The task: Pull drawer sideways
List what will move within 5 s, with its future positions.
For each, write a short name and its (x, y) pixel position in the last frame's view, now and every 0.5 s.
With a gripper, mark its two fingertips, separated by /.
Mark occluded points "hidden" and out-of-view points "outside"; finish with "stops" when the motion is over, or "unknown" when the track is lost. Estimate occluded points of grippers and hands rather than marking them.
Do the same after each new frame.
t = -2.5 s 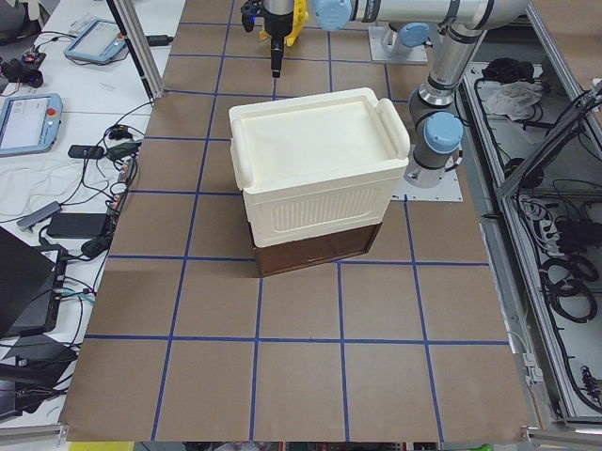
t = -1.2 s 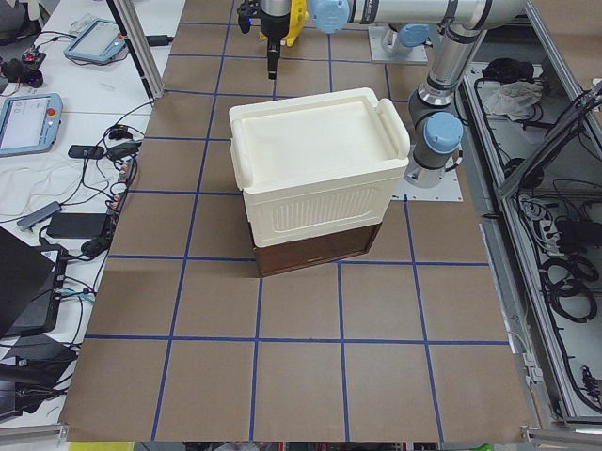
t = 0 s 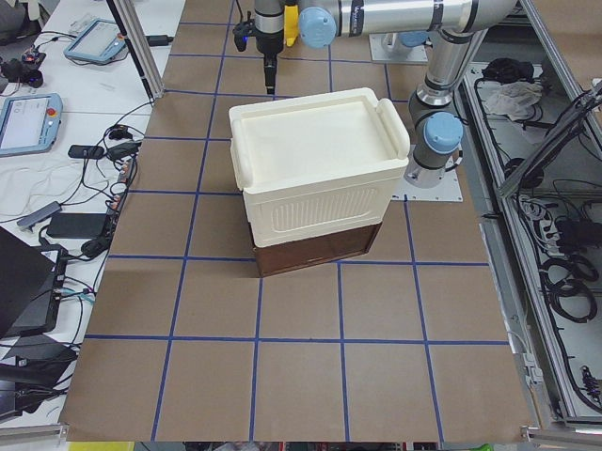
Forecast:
black two-finger gripper: (270, 94)/(270, 86) (269, 104)/(269, 96) (268, 116)/(268, 108) (268, 130)/(267, 122) (269, 139)/(268, 130) (270, 145)/(269, 136) (270, 150)/(269, 141) stops

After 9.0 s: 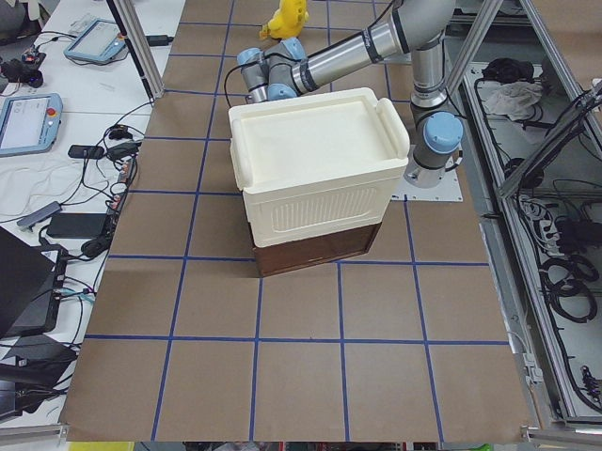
black two-finger gripper: (270, 148)/(269, 145) (270, 146)/(269, 143) (270, 144)/(269, 140) (270, 142)/(269, 138) (270, 140)/(269, 137) (270, 139)/(269, 135) (270, 136)/(269, 132) (270, 132)/(269, 128) stops

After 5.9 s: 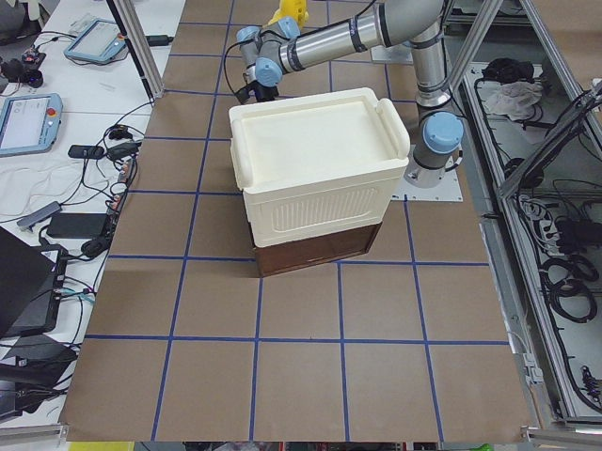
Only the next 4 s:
black two-finger gripper: (269, 129)/(267, 120) (269, 121)/(267, 113) (269, 113)/(266, 105) (266, 94)/(264, 87) (260, 71)/(260, 63) (259, 78)/(259, 70) (259, 85)/(258, 76) (263, 91)/(261, 82) (263, 92)/(262, 84)

